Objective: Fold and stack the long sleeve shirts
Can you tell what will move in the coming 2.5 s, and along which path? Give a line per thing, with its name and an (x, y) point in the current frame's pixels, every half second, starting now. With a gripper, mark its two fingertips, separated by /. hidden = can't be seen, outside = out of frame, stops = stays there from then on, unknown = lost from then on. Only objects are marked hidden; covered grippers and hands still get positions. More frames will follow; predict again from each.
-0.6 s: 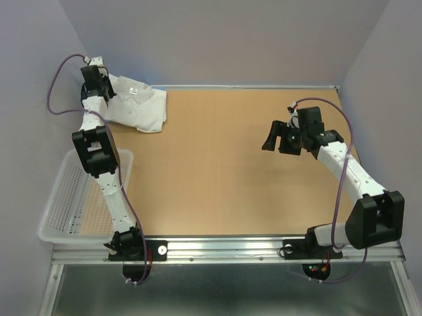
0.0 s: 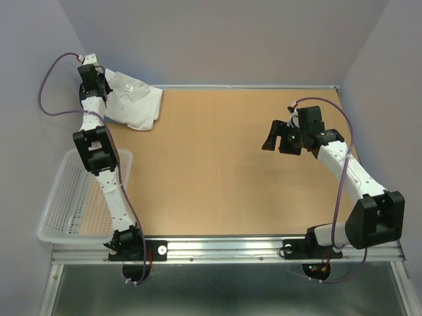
robot's left gripper: (104, 87)/(104, 87) (103, 94)/(103, 94) (98, 100)/(107, 94) (92, 98)/(107, 89) (63, 82)/(86, 71) (45, 146)/(75, 131)
robot's right gripper: (262, 148)/(278, 151) (262, 148)/(278, 151) (262, 148)/(278, 151) (266, 144)/(283, 147) (301, 120)/(327, 126) (346, 122)/(376, 133)

